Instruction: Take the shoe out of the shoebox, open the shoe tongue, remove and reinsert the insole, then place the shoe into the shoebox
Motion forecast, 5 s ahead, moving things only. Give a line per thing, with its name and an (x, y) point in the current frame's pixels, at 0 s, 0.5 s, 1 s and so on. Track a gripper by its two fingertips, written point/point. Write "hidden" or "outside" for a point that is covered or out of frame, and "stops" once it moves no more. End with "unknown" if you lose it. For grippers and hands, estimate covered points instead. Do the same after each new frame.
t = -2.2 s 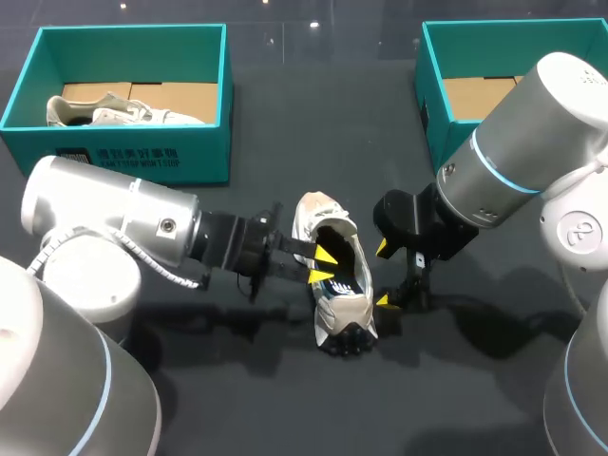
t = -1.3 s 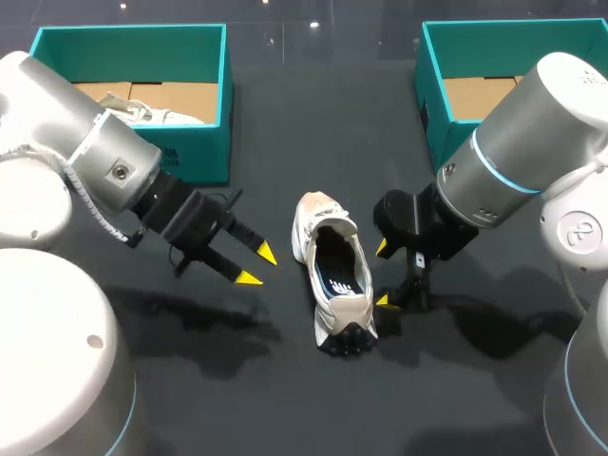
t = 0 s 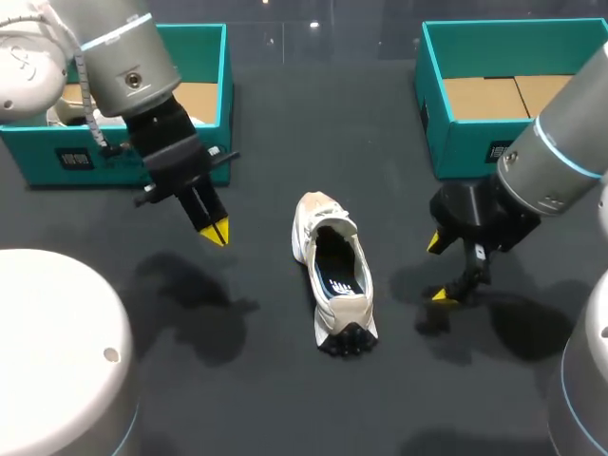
robot's left gripper: (222, 243)/(222, 243) (254, 240)/(254, 240) (286, 249)/(286, 249) (314, 262)/(314, 262) (322, 267)/(322, 267) (329, 285)/(329, 285) (325, 299)/(325, 299) (321, 295)/(321, 295) (330, 312)/(330, 312) (339, 305)/(339, 305) (330, 316)/(330, 316)
robot's right gripper: (438, 301)/(433, 257) (445, 302)/(441, 258) (470, 306)/(465, 261) stops

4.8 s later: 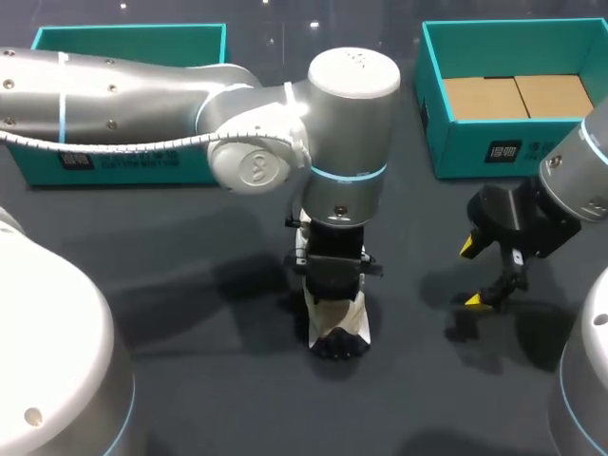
robot's left gripper: (327, 315)/(327, 315) (343, 309)/(343, 309) (330, 311)/(330, 311) (338, 315)/(338, 315) (343, 301)/(343, 301) (340, 285)/(340, 285) (334, 285)/(334, 285) (341, 282)/(325, 284) (360, 271)/(310, 276) (360, 265)/(308, 269) (361, 253)/(309, 256)

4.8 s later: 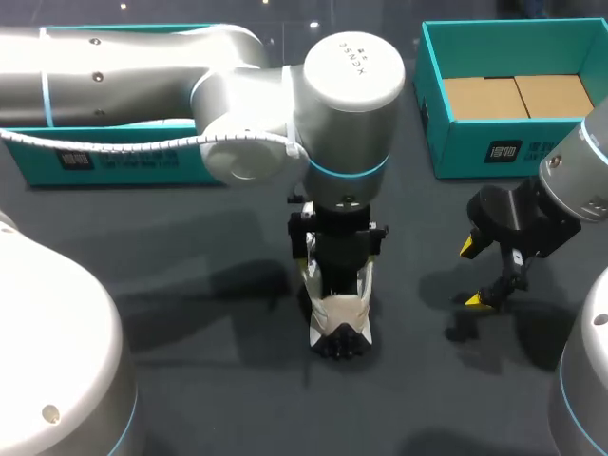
robot's left gripper: (360, 258)/(308, 262) (361, 243)/(308, 246) (362, 213)/(310, 219) (354, 179)/(302, 184) (335, 163)/(310, 165) (336, 194)/(314, 196) (339, 240)/(320, 241) (343, 239)/(327, 240) (346, 267)/(331, 269) (343, 248)/(323, 251) (341, 234)/(295, 251)

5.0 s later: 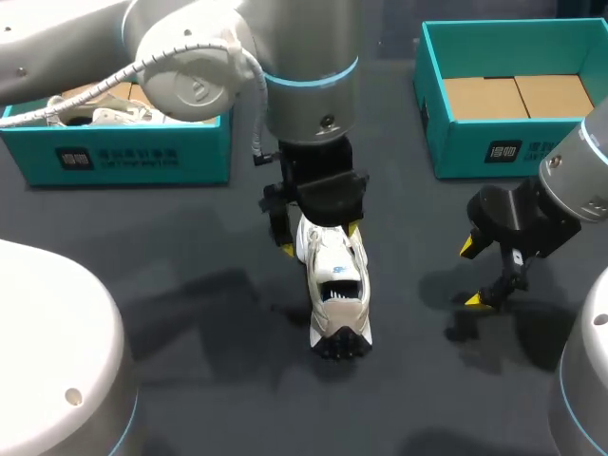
white and beige sneaker: (335, 275) (335, 275) (335, 275) (335, 275) (335, 275) (335, 275) (335, 275) (335, 275) (334, 273) (328, 269) (323, 256)
robot's left gripper: (341, 234)/(295, 251) (342, 242)/(289, 266) (326, 255)/(291, 296) (334, 265)/(328, 307) (341, 292)/(344, 341) (342, 300)/(348, 348) (342, 306)/(348, 353) (343, 317)/(348, 360) (342, 327)/(347, 357) (340, 337)/(342, 346) (338, 328)/(340, 337)

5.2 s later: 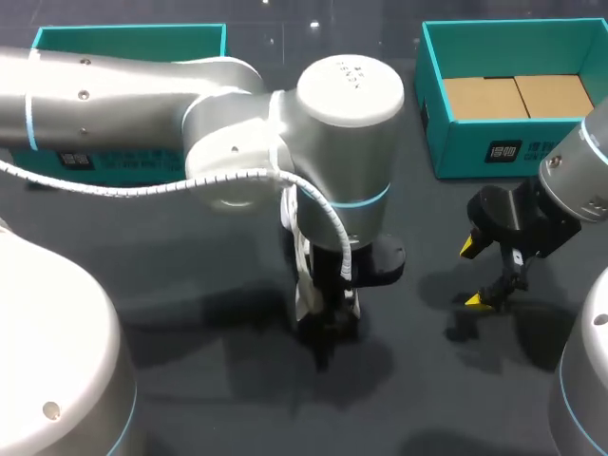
white and beige sneaker: (320, 248) (295, 207) (260, 148) (220, 109) (191, 80) (149, 46) (89, 4) hidden hidden hidden hidden
robot's left gripper: (332, 317)/(334, 326) (301, 272)/(301, 281) (256, 206)/(256, 214) (208, 137)/(207, 143) (191, 124)/(191, 130) (133, 74)/(132, 79) (63, 9)/(61, 14) outside outside outside outside

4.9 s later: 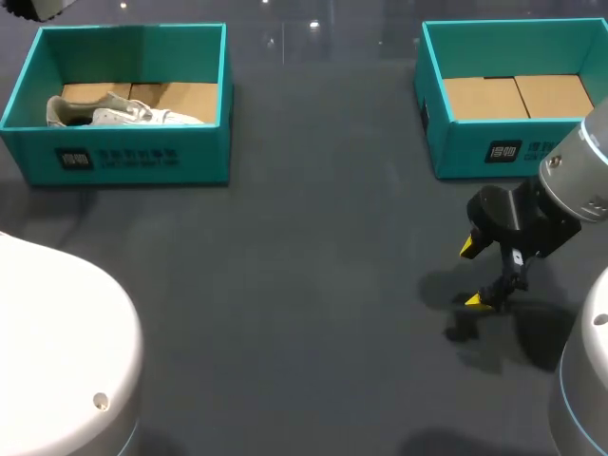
white and beige sneaker: hidden hidden hidden hidden (100, 14) (116, 40) (123, 55) (130, 66) (136, 72) (141, 79) (145, 83)
robot's left gripper: outside outside outside (16, 5)/(6, 4) (22, 15)/(12, 14) (42, 40)/(33, 38) (51, 56)/(43, 55) (60, 68)/(52, 66) (66, 72)/(58, 70) (73, 79)/(65, 78) (78, 83)/(70, 82)

